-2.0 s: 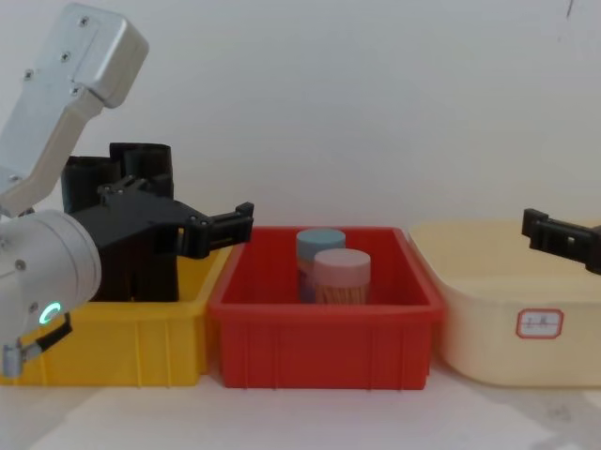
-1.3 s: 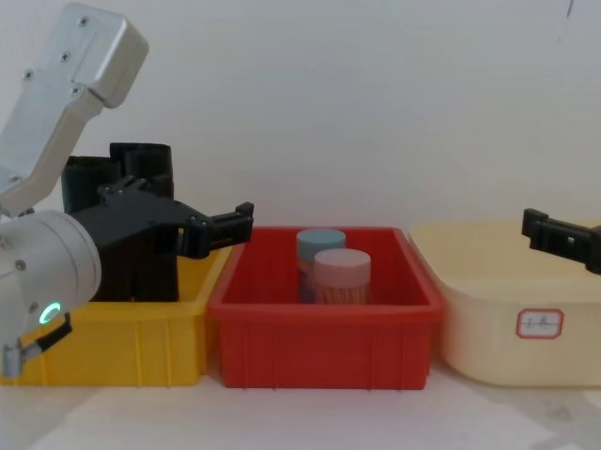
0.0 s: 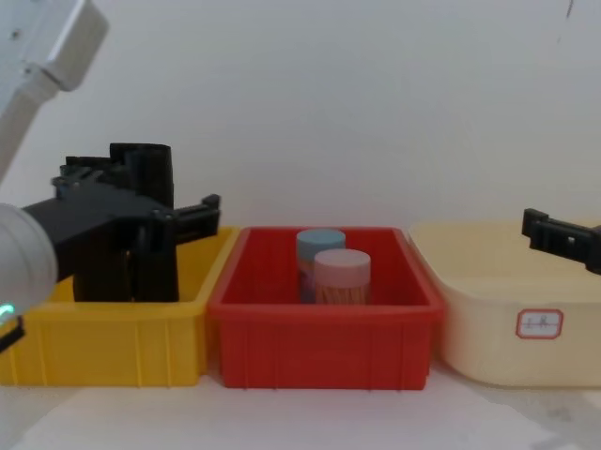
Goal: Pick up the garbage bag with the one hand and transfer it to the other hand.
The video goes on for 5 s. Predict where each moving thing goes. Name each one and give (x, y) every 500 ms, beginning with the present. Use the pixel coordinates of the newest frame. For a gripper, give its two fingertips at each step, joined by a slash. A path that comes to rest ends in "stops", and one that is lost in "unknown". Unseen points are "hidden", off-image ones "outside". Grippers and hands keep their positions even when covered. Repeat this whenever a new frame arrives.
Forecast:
black garbage bag roll: (99, 254) (99, 254) (99, 254) (99, 254) (99, 254) (99, 254) (99, 254) (102, 245) (138, 180) (183, 101) (269, 49)
robot's left gripper: (135, 173)/(219, 205) (65, 175)/(154, 204) (37, 184)/(128, 205) (18, 198)/(109, 208) (25, 196)/(112, 202) (42, 186)/(125, 192) (69, 181)/(140, 186) (86, 164)/(128, 168) (97, 106)/(138, 110) (162, 8)/(202, 10) outside

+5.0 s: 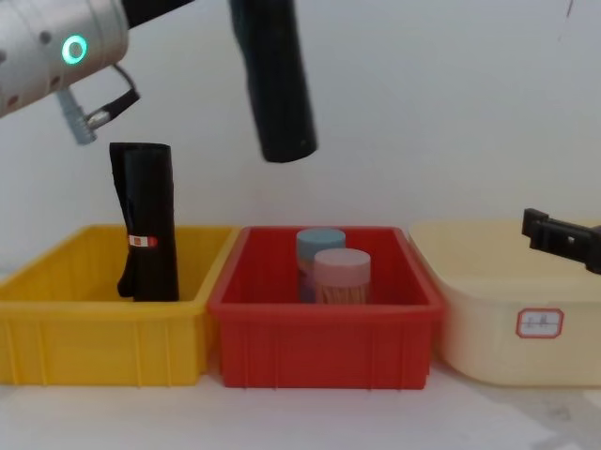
black garbage bag roll: (269, 49) (378, 5) (481, 0) (481, 0) (466, 0) (452, 0) (446, 0) stops
robot's right gripper: (527, 217)/outside (513, 197)/(597, 184) (493, 157)/(575, 146) (489, 144)/(571, 135) (483, 139)/(564, 130) (468, 126)/(549, 106) (458, 98)/(539, 71) (449, 70)/(531, 41) (428, 53)/(508, 27) (411, 45)/(490, 22) (397, 38)/(470, 19)

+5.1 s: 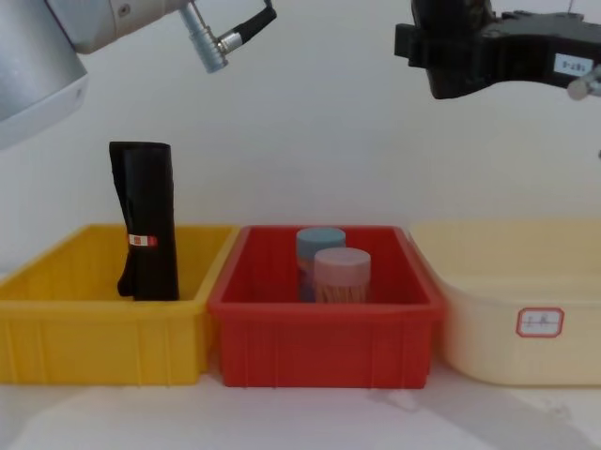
black garbage bag roll: (445, 0) (444, 0) (448, 0) (463, 0) (501, 4) (565, 44) (597, 145) (581, 285) stops
robot's right gripper: (396, 36)/(464, 18) (404, 29)/(449, 17) (407, 21)/(453, 9) (413, 16)/(460, 5) (457, 31)/(503, 26) (539, 88)/(584, 89) (591, 162)/outside (591, 193)/outside (578, 171)/outside (516, 155)/(589, 160) (435, 160)/(506, 165)

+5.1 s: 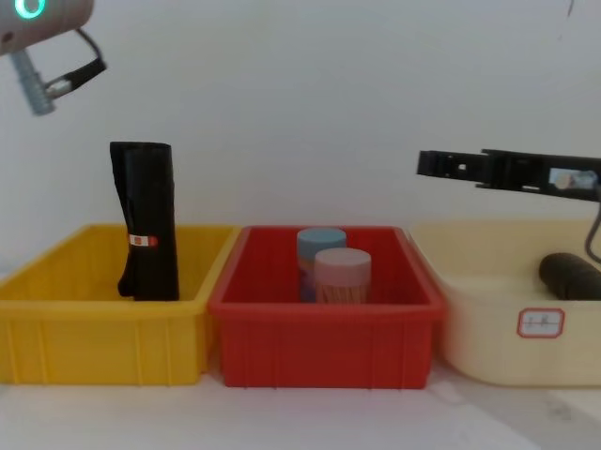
pink-lidded toothpick jar: (343, 297) (343, 297) (343, 297) (343, 297) (343, 297) (343, 297) (343, 297) (345, 296) (359, 243) (403, 177) (486, 174)
robot's right gripper: (422, 161)/(492, 166) (370, 161)/(439, 164) (326, 203)/(394, 191) (310, 242)/(375, 222) (315, 248)/(378, 230) (319, 262)/(380, 244) (313, 272)/(373, 253) (311, 275)/(357, 259) (318, 250)/(357, 237) (370, 141)/(412, 133) (467, 131)/(512, 125)

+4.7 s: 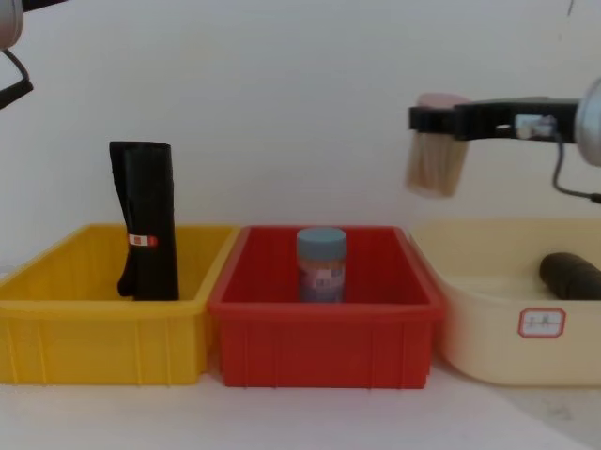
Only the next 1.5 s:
pink-lidded toothpick jar: (439, 145) (518, 193) (559, 263) (553, 282)
robot's right gripper: (411, 116)/(454, 109) (491, 162)/(536, 157) (528, 229)/(575, 224) (531, 206)/outside

